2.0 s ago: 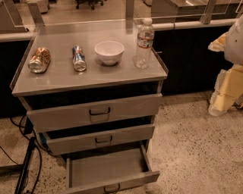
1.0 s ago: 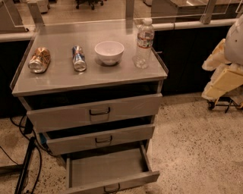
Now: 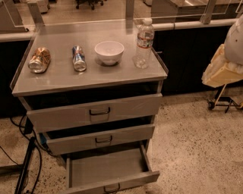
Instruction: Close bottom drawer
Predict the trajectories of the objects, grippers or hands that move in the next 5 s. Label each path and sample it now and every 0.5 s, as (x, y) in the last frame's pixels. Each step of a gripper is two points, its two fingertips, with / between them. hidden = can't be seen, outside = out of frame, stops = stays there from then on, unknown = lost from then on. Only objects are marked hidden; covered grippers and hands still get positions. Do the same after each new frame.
robot gripper with yellow fingers: (203, 78)/(203, 82) (194, 95)/(194, 99) (180, 117)/(181, 120) (172, 127)/(173, 131) (165, 138)/(165, 142) (155, 150)/(156, 154) (151, 155)/(152, 158) (148, 165)/(149, 168) (144, 178)/(146, 181) (143, 185)/(144, 188) (141, 190)/(143, 191)

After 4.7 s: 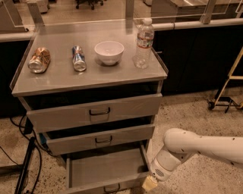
robot gripper with yellow fingers: (143, 185)/(144, 188) (140, 192)/(142, 192) (140, 192)/(141, 192) (140, 192)/(142, 192) (140, 192)/(142, 192) (141, 192)/(142, 192) (140, 192)/(142, 192) (140, 190)/(141, 192) (140, 187)/(141, 190) (139, 185)/(141, 188) (138, 185)/(139, 188)

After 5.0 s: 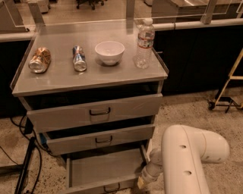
gray drawer with black handle: (109, 170) (108, 168) (108, 166) (107, 166) (107, 164) (107, 164) (107, 164) (107, 163) (106, 160) stops
robot gripper with yellow fingers: (138, 185)/(139, 188) (136, 181)/(138, 184) (137, 177)/(138, 180) (137, 173)/(139, 176) (139, 169)/(140, 172) (140, 174)/(141, 176) (140, 173)/(141, 175) (138, 168)/(139, 171) (137, 163)/(138, 165) stops

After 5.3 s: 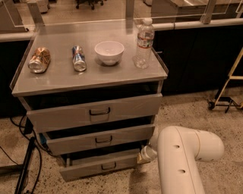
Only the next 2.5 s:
gray drawer with black handle: (106, 157) (105, 154) (105, 151) stops
robot gripper with yellow fingers: (137, 160)/(138, 163) (138, 155)/(139, 158) (139, 149)/(140, 152) (141, 147)/(142, 149) (146, 151)/(147, 154) (151, 157)/(153, 160)

